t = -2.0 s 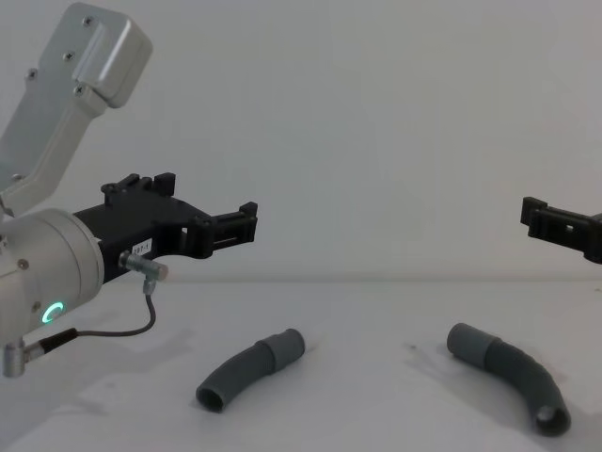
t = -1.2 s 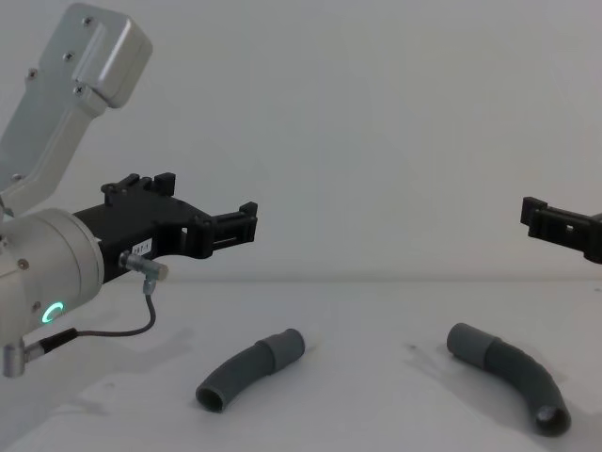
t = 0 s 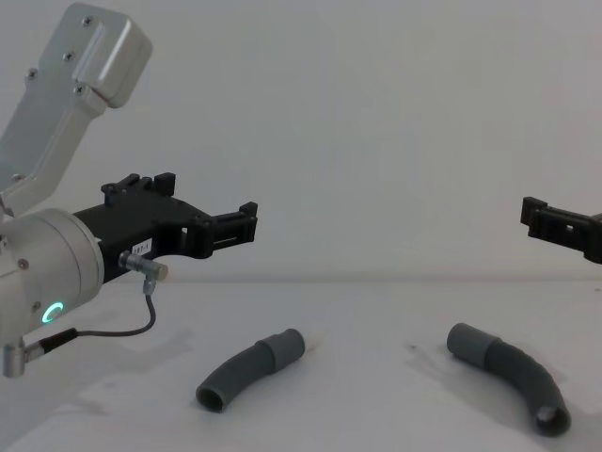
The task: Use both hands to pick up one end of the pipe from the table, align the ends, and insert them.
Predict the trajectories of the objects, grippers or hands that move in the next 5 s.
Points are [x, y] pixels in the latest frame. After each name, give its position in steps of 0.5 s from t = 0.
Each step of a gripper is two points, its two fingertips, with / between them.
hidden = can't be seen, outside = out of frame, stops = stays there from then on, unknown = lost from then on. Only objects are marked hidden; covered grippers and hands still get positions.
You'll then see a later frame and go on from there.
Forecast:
left gripper: [252, 220]/[167, 185] [258, 226]/[176, 188] [271, 262]/[198, 223] [278, 301]/[213, 263] [289, 329]/[225, 291] [296, 349]/[236, 312] [305, 359]/[242, 325] [310, 366]/[247, 334] [313, 370]/[254, 341] [309, 369]/[262, 346] [301, 365]/[271, 351]
right gripper: [526, 211]/[600, 200] [526, 211]/[600, 200] [526, 211]/[600, 200] [526, 211]/[600, 200] [526, 211]/[600, 200] [526, 211]/[600, 200] [526, 211]/[600, 200] [526, 211]/[600, 200] [526, 211]/[600, 200] [524, 216]/[600, 204] [521, 229]/[600, 214]

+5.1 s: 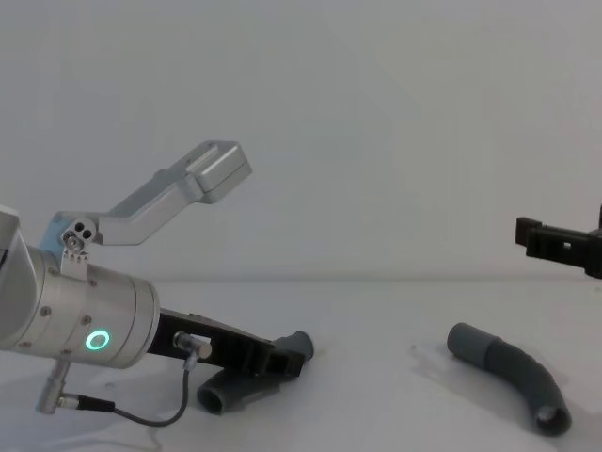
right gripper: [520, 232]/[600, 217] [510, 276]/[586, 260] [502, 315]/[576, 299] [495, 338]/[566, 319] [485, 352]/[556, 333] [477, 359]/[547, 342] [471, 363]/[542, 347] [467, 369]/[535, 353] [480, 367]/[520, 356] [487, 366]/[511, 359] [487, 366]/[511, 359]

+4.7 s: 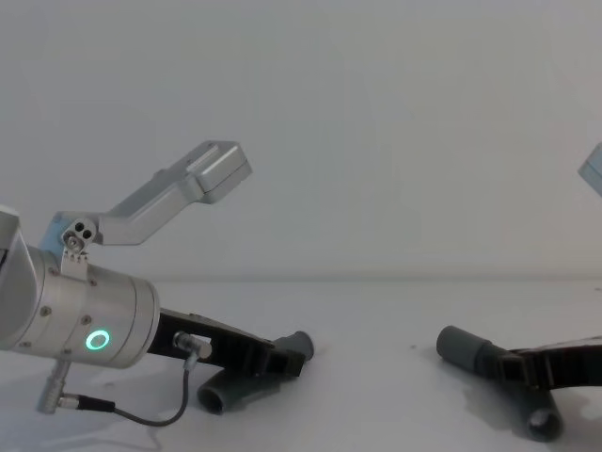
gray hose with white connector: [261, 368] [261, 368] [266, 343] [277, 311] [273, 293] [274, 278] [283, 266] [290, 258] stops
gray hose with gray socket: [506, 376] [506, 376] [503, 331] [500, 268] [497, 251] [497, 250] [504, 271] [512, 287] [514, 295] [516, 297] [519, 297]
left gripper: [299, 364]/[273, 352] [299, 364]/[273, 352] [304, 343]/[277, 327] [313, 315]/[287, 295] [309, 297]/[285, 276] [309, 283]/[287, 261] [318, 273]/[297, 249] [325, 265]/[305, 239] [326, 267]/[305, 241] stops
right gripper: [487, 366]/[511, 359] [487, 366]/[511, 359] [484, 324]/[507, 315] [481, 264]/[504, 252] [477, 247]/[495, 231] [478, 246]/[490, 224] [485, 271]/[490, 242] [495, 290]/[495, 258] [497, 298]/[497, 266] [499, 301]/[499, 269] [501, 300]/[501, 269]

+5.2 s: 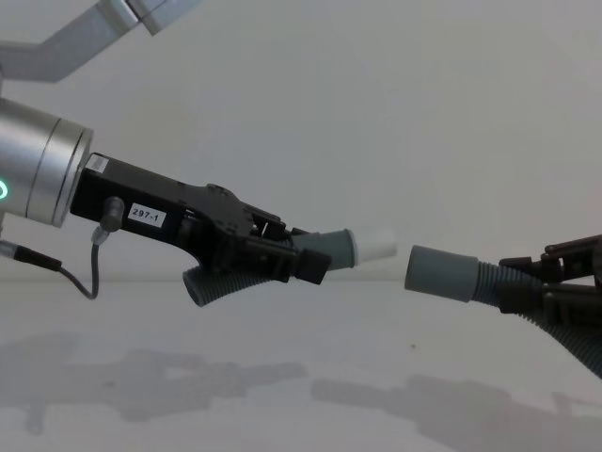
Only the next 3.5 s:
gray hose with white connector: [288, 261] [289, 264] [293, 266] [295, 268] [298, 268] [305, 270] [306, 275] [307, 280]
left gripper: [325, 269]/[303, 242] [325, 272]/[305, 244] [329, 274]/[309, 247] [331, 277]/[311, 249] [335, 278]/[315, 250] [340, 280]/[321, 251] [342, 286]/[323, 257] [343, 292]/[325, 262]
right gripper: [502, 299]/[502, 269] [504, 296]/[506, 266] [501, 294]/[504, 266] [500, 291]/[502, 264] [501, 289]/[503, 262] stops

